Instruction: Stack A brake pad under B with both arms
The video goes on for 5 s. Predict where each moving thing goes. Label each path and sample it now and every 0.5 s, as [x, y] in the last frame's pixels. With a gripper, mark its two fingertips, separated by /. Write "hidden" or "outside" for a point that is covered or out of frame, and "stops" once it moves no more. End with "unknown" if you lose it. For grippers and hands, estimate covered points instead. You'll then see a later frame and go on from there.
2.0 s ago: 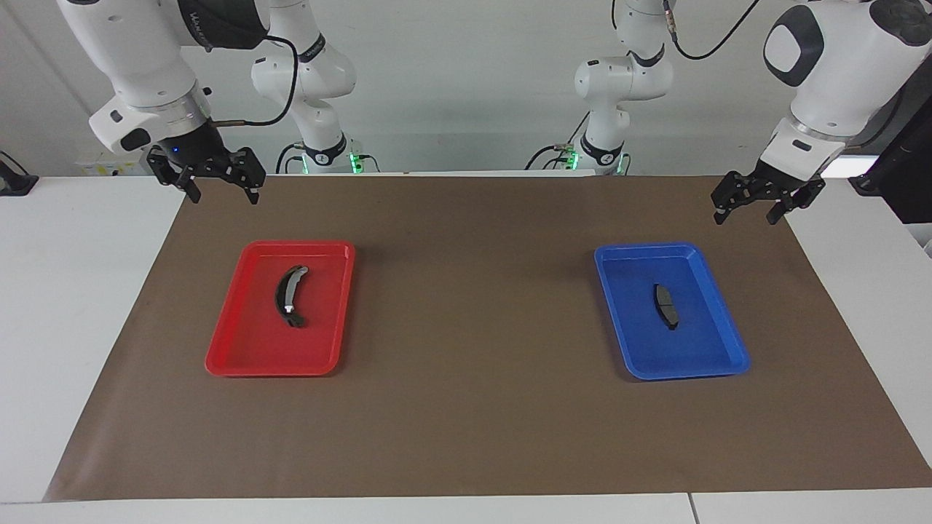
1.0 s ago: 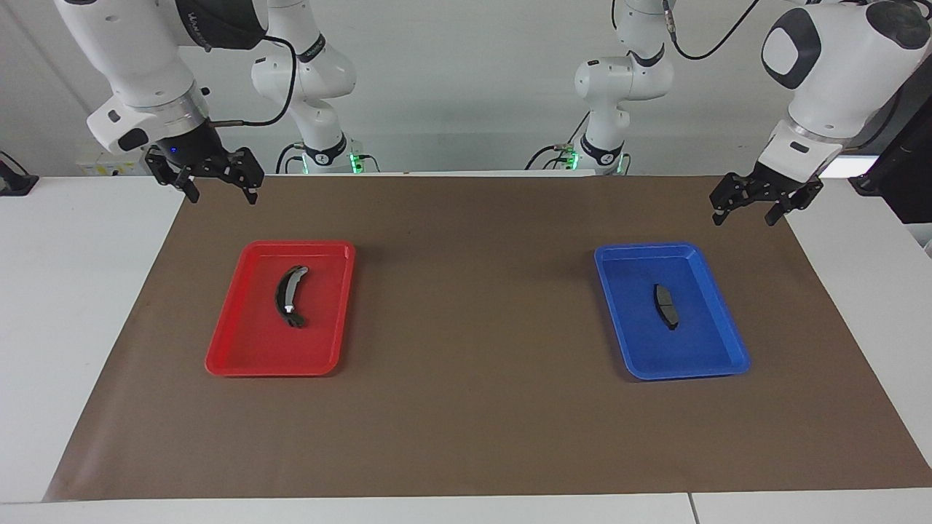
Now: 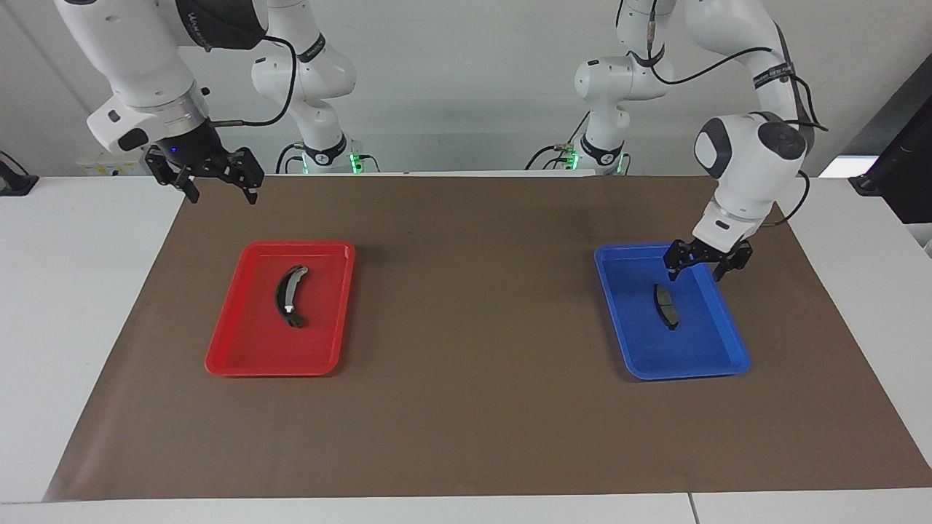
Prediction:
small dark brake pad: [666, 306] [666, 306] [666, 306] [669, 305] [610, 304] [537, 306] [496, 305] stops
long curved brake pad: [291, 295] [291, 295] [291, 295] [291, 295] [291, 295] [289, 295] [288, 295] [291, 291] [332, 288] [411, 288] [475, 297]
robot's left gripper: [675, 278]/[716, 278] [655, 299]/[692, 299] [658, 308]/[680, 308] [667, 303]/[683, 302] [604, 302]/[621, 301] [521, 305]/[537, 304] [481, 303]/[496, 303] [473, 302]/[507, 302] [555, 292]/[595, 287] [664, 268]/[707, 267] [710, 222]/[756, 222]
robot's right gripper: [196, 198]/[250, 200] [221, 239]/[270, 238] [251, 286]/[293, 282] [259, 296]/[300, 291] [264, 298]/[303, 293] [270, 301]/[296, 298] [273, 302]/[291, 300] [265, 295]/[284, 292] [310, 296]/[329, 292] [404, 289]/[422, 287] [463, 302]/[481, 300]

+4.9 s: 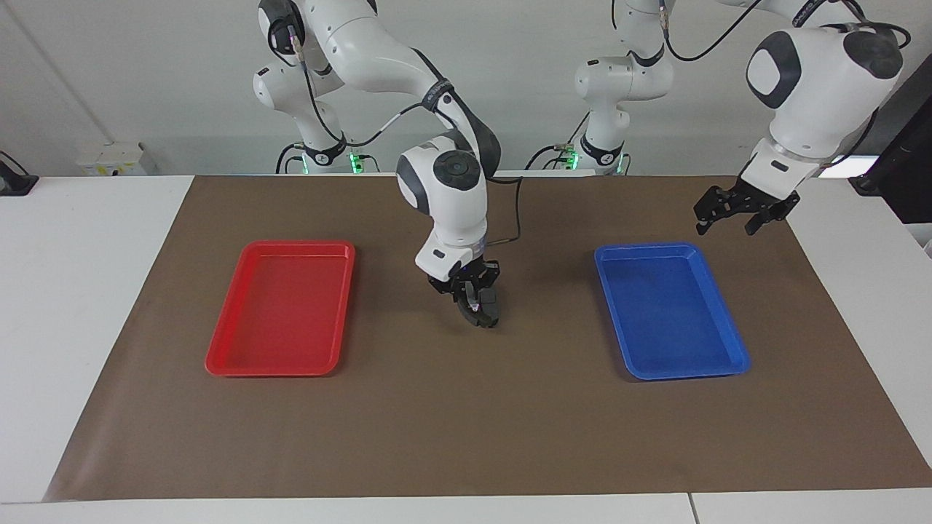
robot's left gripper: [705, 230]/[751, 229] [715, 213]/[761, 212] stops
robot's right gripper: [455, 300]/[473, 298] [468, 306]/[486, 303] [465, 307]/[482, 304] [468, 309]/[486, 306] [468, 309]/[485, 306] [470, 307]/[487, 304] [468, 308]/[492, 304] [424, 298]/[467, 294] [306, 283]/[353, 289] [230, 245]/[279, 254] [198, 195]/[250, 200]

